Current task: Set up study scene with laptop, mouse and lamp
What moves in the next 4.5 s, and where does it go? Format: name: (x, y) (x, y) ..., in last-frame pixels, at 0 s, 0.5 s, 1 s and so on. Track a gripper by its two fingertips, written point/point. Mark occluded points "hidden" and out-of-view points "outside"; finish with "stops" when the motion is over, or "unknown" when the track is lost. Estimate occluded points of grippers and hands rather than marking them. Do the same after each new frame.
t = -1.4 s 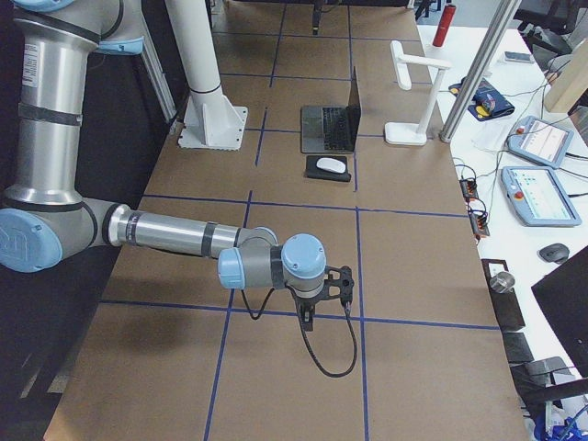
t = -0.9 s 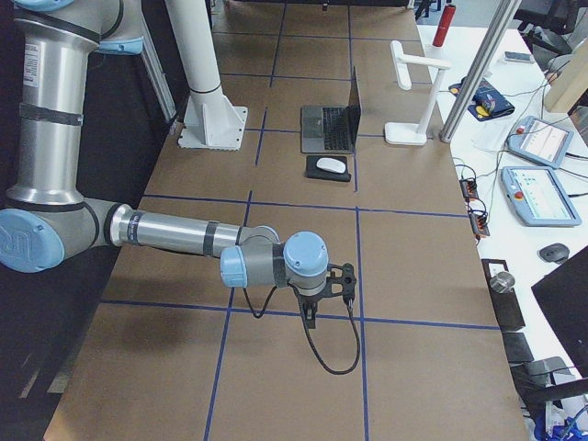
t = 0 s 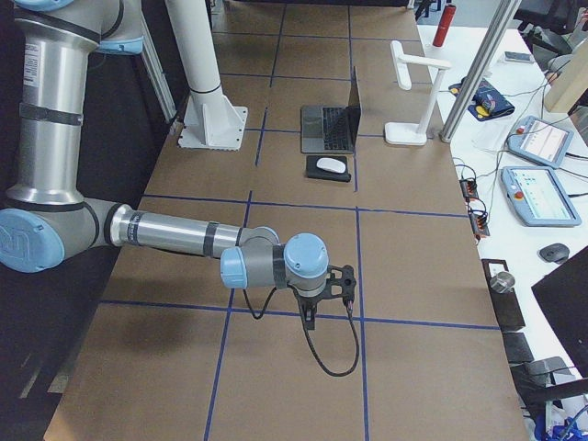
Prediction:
robot's right gripper: (311, 288)/(310, 321) (312, 288)/(311, 321) (311, 288)/(310, 321) (311, 288)/(311, 321) (312, 283)/(310, 316) (308, 274)/(304, 306) stops

